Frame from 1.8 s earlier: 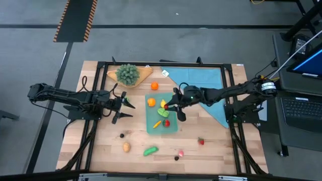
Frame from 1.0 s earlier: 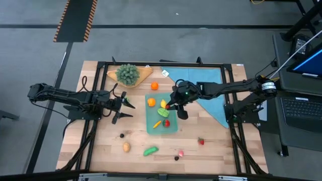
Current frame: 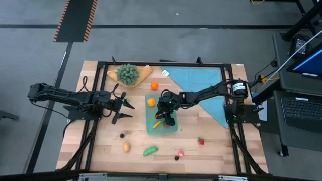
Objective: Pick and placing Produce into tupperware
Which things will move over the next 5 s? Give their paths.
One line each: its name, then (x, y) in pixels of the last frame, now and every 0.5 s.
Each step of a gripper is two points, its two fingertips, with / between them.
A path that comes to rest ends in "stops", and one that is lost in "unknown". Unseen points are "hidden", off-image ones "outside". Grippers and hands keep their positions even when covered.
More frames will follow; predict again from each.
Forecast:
robot's right gripper: (157, 119)/(156, 116) (156, 120)/(155, 118) (156, 120)/(155, 117) (156, 120)/(156, 117) (156, 119)/(155, 115) (155, 118)/(154, 112) (155, 117)/(154, 111) (162, 113)/(161, 106) (182, 108)/(180, 101) (188, 110)/(186, 103) (187, 109)/(186, 102)

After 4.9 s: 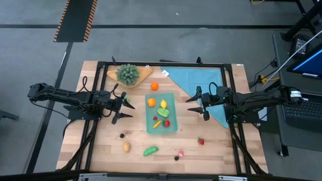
robot's left gripper: (135, 109)/(133, 116) (136, 103)/(135, 110) (141, 87)/(143, 94) (149, 82)/(150, 89) (152, 80)/(152, 87) (152, 78)/(152, 86) (150, 77)/(151, 87) (150, 75)/(151, 86) (149, 73)/(151, 84) (152, 77)/(153, 88) (154, 79)/(154, 90)
robot's right gripper: (187, 109)/(186, 102) (187, 109)/(186, 102) (187, 109)/(186, 102) (187, 104)/(186, 97) (187, 102)/(186, 95) (187, 102)/(186, 95) (187, 101)/(186, 95) (187, 102)/(186, 94) (186, 98)/(187, 90) stops

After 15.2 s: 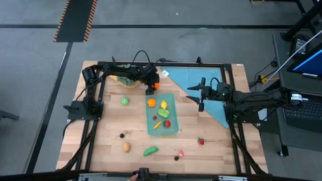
round toy orange: (155, 85) (155, 85) (154, 84) (153, 81) (153, 83) (154, 86) (154, 92) (155, 104) (156, 115) (155, 112) (153, 109)
robot's left gripper: (156, 82)/(156, 89) (156, 82)/(156, 89) (155, 81)/(156, 88) (153, 77)/(153, 84) (150, 75)/(150, 82) (153, 79)/(152, 86) (158, 90)/(157, 97) (160, 106)/(159, 114) (158, 111)/(158, 119) (154, 106)/(154, 113) (153, 105)/(153, 112)
robot's right gripper: (186, 96)/(187, 89) (186, 96)/(187, 89) (186, 96)/(187, 89) (186, 96)/(187, 89) (186, 96)/(187, 89) (186, 96)/(187, 89) (186, 98)/(187, 91) (188, 105)/(186, 98) (195, 105)/(193, 98) stops

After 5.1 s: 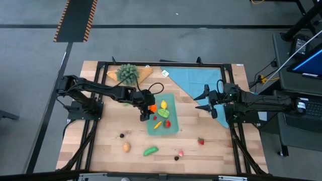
robot's left gripper: (153, 106)/(154, 113) (155, 108)/(156, 115) (156, 108)/(156, 115) (156, 108)/(157, 115) (159, 105)/(159, 114) (152, 108)/(150, 117) (145, 112)/(144, 122) (135, 104)/(136, 113) (127, 99)/(131, 107) (120, 95)/(126, 101) (122, 94)/(127, 100)
robot's right gripper: (195, 107)/(194, 100) (195, 107)/(194, 100) (195, 107)/(194, 100) (195, 107)/(194, 100) (196, 108)/(194, 101) (196, 108)/(194, 101) (196, 111)/(194, 104) (192, 109)/(191, 102) (189, 106)/(189, 99) stops

